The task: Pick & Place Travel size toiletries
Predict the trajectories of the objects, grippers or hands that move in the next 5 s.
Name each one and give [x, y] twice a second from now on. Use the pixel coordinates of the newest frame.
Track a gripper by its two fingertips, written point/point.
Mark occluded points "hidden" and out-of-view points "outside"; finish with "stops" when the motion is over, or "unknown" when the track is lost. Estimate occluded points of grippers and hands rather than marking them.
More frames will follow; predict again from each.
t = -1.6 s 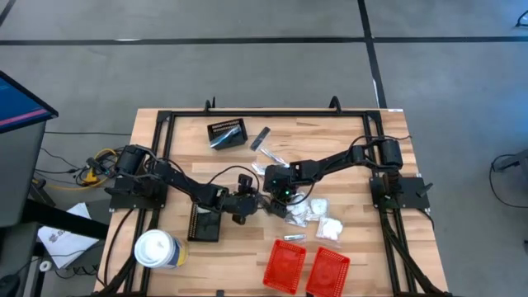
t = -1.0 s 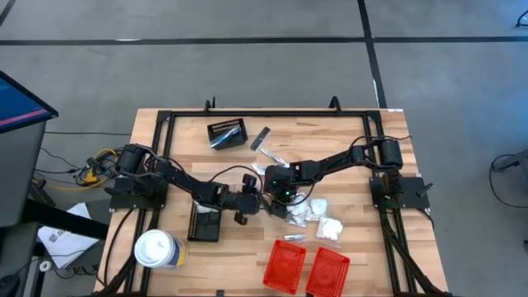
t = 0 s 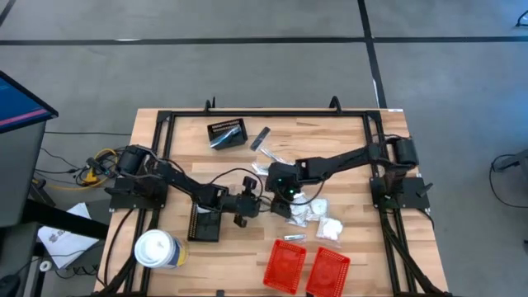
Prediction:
dark wrapped comb: [264, 206] [255, 204] [247, 201] [244, 199] [240, 196] [239, 194] [242, 193] [242, 189] [243, 181] [257, 188] [289, 224]
robot's left gripper: [261, 199]/[261, 199] [257, 196]/[257, 197] [248, 202]/[248, 202] [235, 204]/[235, 204] [234, 203]/[234, 204] [241, 192]/[241, 192] [244, 193]/[244, 193] [245, 190]/[245, 191] [244, 174]/[245, 184] [230, 158]/[236, 181] [227, 153]/[235, 175]
robot's right gripper: [270, 211]/[271, 207] [271, 187]/[271, 179] [254, 189]/[254, 180] [247, 212]/[246, 201] [242, 202]/[243, 186] [242, 201]/[242, 187] [241, 195]/[242, 183] [241, 188]/[241, 185] [243, 185]/[243, 184] [257, 186]/[257, 185] [286, 217]/[286, 217]

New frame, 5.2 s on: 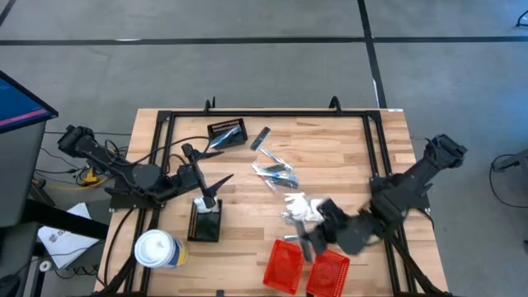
dark wrapped comb: [304, 241] hidden hidden hidden [327, 274] stops
robot's left gripper: [225, 153]/[234, 175] [220, 166]/[227, 189] [220, 168]/[226, 191] [220, 168]/[226, 191] [220, 168]/[226, 191] [219, 165]/[226, 187] [220, 159]/[228, 181] [235, 150]/[241, 171] [266, 166]/[268, 184] [279, 169]/[279, 185] [278, 164]/[279, 180]
robot's right gripper: [304, 239]/[304, 239] [328, 275]/[328, 275] [334, 269]/[334, 269] [327, 265]/[328, 265] [325, 266]/[331, 264] [305, 230]/[310, 225] [275, 147]/[279, 141] [282, 152]/[282, 145] [327, 159]/[326, 151] [330, 168]/[328, 160] [329, 165]/[327, 157]

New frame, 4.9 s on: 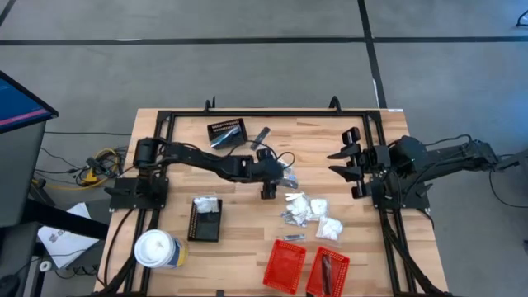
robot's left gripper: [277, 165]/[279, 181] [279, 168]/[279, 184] [278, 168]/[279, 184] [275, 176]/[276, 192] [279, 181]/[280, 192] [275, 186]/[275, 186] [275, 185]/[275, 185] [274, 183]/[274, 183] [273, 176]/[273, 176] [272, 182]/[272, 182] [270, 187]/[270, 187]

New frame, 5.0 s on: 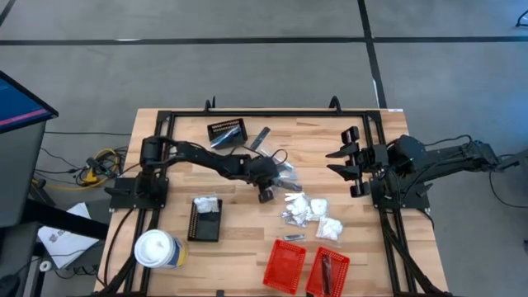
bag of cotton balls: [299, 208] [299, 208] [299, 208] [299, 208] [299, 207] [304, 207] [305, 203] [306, 198] stops
dark wrapped comb: [288, 185] [284, 186] [279, 187] [276, 188] hidden [276, 188] hidden hidden hidden [276, 188] [276, 188]
robot's left gripper: [270, 187]/[270, 187] [263, 192]/[263, 192] [277, 202]/[277, 202] [283, 212]/[282, 216] [287, 208]/[287, 217] [291, 207]/[291, 219] [282, 202]/[282, 211] [278, 197]/[279, 205] [276, 202]/[275, 210] [278, 206]/[277, 214] [282, 208]/[280, 218]

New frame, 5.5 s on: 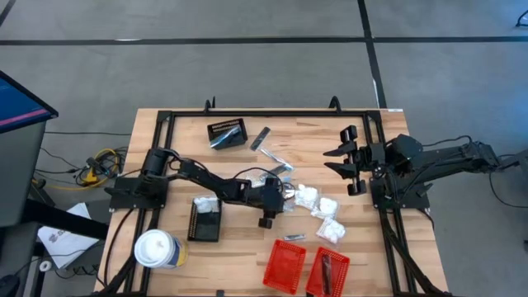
wrapped nail clipper: [283, 207] [283, 207] [285, 209] [281, 205] [277, 201] [266, 204] [263, 204] [263, 203] stops
robot's left gripper: [285, 200]/[283, 210] [283, 204]/[281, 214] [282, 206]/[281, 212] [285, 198]/[285, 201] [279, 197]/[279, 199] [266, 201]/[264, 205] stops
robot's right gripper: [325, 163]/[324, 155] [325, 163]/[324, 155] [325, 163]/[324, 155] [325, 163]/[324, 155] [314, 167]/[313, 159] [295, 183]/[293, 175] [278, 195]/[276, 186] [280, 209]/[274, 191] [268, 204]/[264, 186] [261, 207]/[256, 189] [260, 201]/[258, 196]

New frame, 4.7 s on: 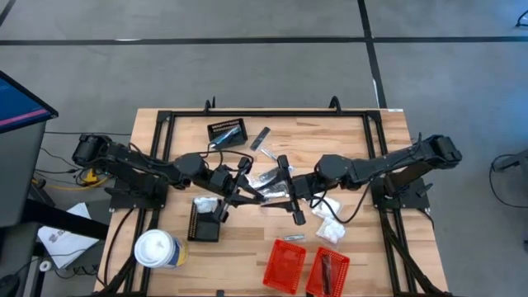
wrapped nail clipper: [262, 200] [260, 201] [259, 198] [261, 198] [273, 220] [279, 243] [278, 262] [278, 267] stops
robot's left gripper: [263, 199]/[262, 202] [264, 200]/[262, 203] [267, 194]/[262, 206] [263, 191]/[256, 208] [253, 191]/[248, 208] [250, 201]/[245, 216] [247, 211]/[240, 227] [244, 220]/[236, 235] [244, 218]/[237, 233] [244, 217]/[238, 232] [247, 209]/[242, 225]
robot's right gripper: [261, 205]/[257, 191] [260, 200]/[259, 197] [260, 198]/[259, 197] [263, 198]/[262, 197] [270, 214]/[269, 213] [281, 247]/[280, 247] [281, 264]/[280, 264] [279, 264]/[278, 263] [283, 265]/[281, 262] [280, 265]/[278, 262] [274, 252]/[272, 248]

